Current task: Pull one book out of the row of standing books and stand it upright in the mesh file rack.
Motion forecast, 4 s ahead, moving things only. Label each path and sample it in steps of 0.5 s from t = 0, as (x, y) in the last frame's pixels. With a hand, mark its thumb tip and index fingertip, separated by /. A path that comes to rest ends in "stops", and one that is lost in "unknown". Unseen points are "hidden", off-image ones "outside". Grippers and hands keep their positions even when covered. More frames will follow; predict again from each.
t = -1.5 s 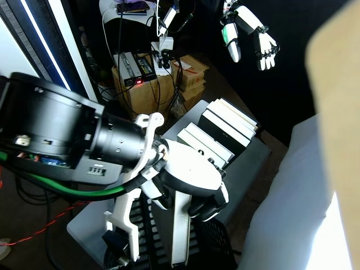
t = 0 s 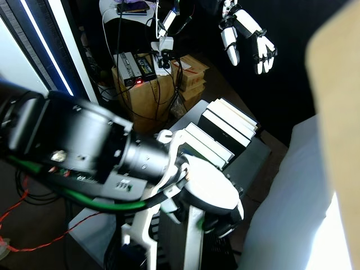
grey-beige hardcover book: (181, 238) (185, 242) (187, 239) (180, 240) (177, 232) (181, 213) stops
left robot hand: (179, 223)/(205, 230) (182, 225)/(210, 233) (180, 224)/(210, 232) (177, 226)/(204, 234) (178, 227)/(213, 233) (179, 220)/(233, 221) (183, 191)/(243, 191) (157, 142)/(218, 148) (134, 116)/(187, 134)
right robot hand: (235, 65)/(259, 73) (235, 65)/(258, 74) (234, 66)/(259, 73) (234, 66)/(258, 74) (234, 66)/(258, 74) (234, 66)/(260, 74) (233, 67)/(269, 74) (232, 69)/(277, 78) (221, 60)/(282, 76)

